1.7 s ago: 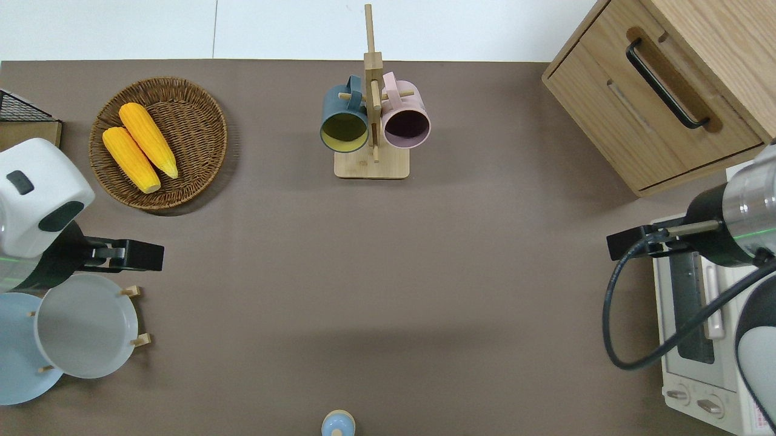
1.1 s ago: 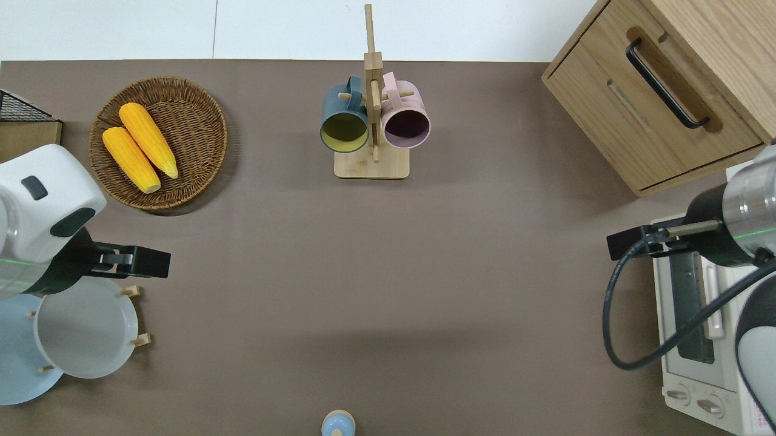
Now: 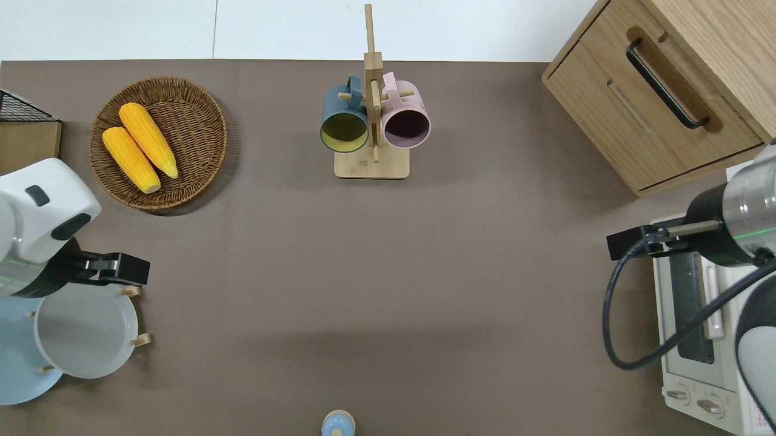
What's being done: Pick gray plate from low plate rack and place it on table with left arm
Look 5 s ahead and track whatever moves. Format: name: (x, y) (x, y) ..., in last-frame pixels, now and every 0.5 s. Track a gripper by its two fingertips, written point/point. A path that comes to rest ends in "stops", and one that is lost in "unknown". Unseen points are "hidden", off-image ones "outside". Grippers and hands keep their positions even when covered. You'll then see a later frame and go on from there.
left gripper: (148, 271)/(148, 275) (125, 280)/(125, 284) (102, 289)/(102, 293) (81, 298)/(80, 302) (84, 302)/(83, 306) (88, 306)/(86, 309) (96, 310)/(93, 312) (95, 314)/(92, 317) (91, 318)/(87, 320) stops

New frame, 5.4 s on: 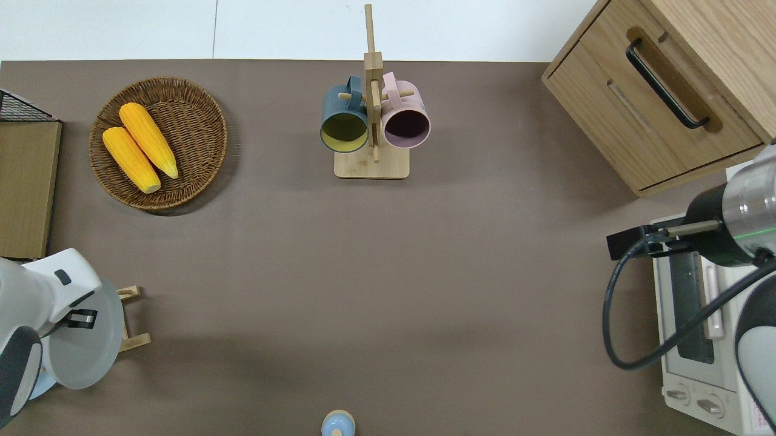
gray plate: (82, 333) (78, 335) (110, 335) (140, 334) (181, 333) (201, 335) (206, 344) (216, 343) (225, 342) (231, 338) (235, 333)
left gripper: (96, 319)/(92, 321) (94, 315)/(92, 318) (109, 315)/(107, 317) (126, 313)/(124, 316) (158, 319)/(155, 321) (180, 321)/(177, 323) (187, 328)/(185, 331) (199, 328)/(196, 330) (208, 326)/(204, 329) (214, 322)/(211, 326) (207, 313)/(205, 317)

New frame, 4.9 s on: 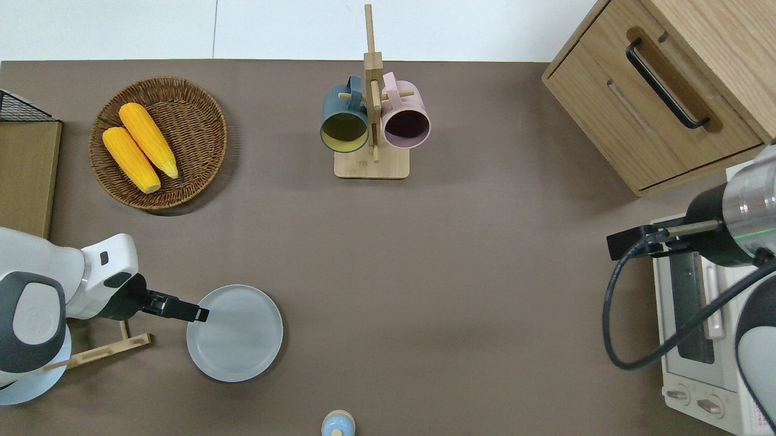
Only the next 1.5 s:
left gripper: (207, 314)/(205, 319) (206, 307)/(203, 312) (179, 265)/(177, 269) (148, 253)/(146, 257)

